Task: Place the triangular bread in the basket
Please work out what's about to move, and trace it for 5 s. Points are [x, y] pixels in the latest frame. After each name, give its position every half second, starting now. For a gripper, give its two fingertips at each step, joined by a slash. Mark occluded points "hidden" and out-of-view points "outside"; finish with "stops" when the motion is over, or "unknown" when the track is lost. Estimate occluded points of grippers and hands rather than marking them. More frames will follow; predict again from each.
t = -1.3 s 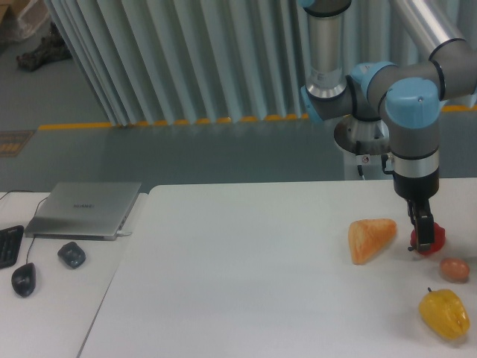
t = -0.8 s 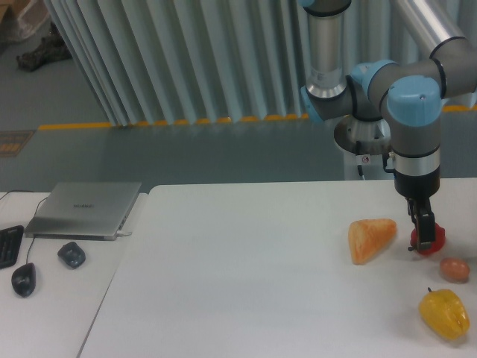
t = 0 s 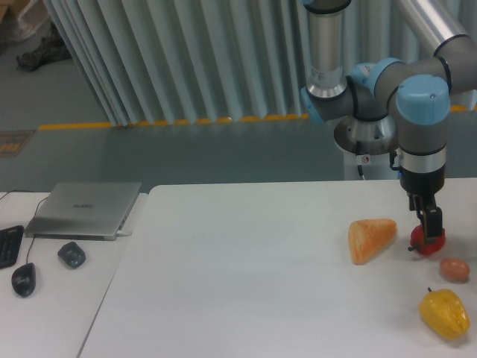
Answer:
triangular bread: [370, 239] [370, 239] [370, 239] [370, 239] [370, 239] [371, 240] [372, 241] [393, 231] [421, 215] hidden hidden
gripper: [430, 243]/[416, 212] [413, 215]/[399, 187] [374, 222]/[357, 194] [374, 234]/[358, 206] [378, 253]/[361, 224] [384, 248]/[371, 226] [377, 238]/[377, 238] [381, 230]/[381, 230] [424, 207]/[424, 207] outside outside

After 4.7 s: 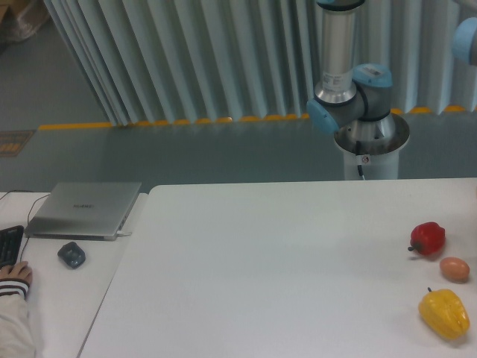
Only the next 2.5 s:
gripper: outside outside outside outside outside [459, 226]/[453, 195]

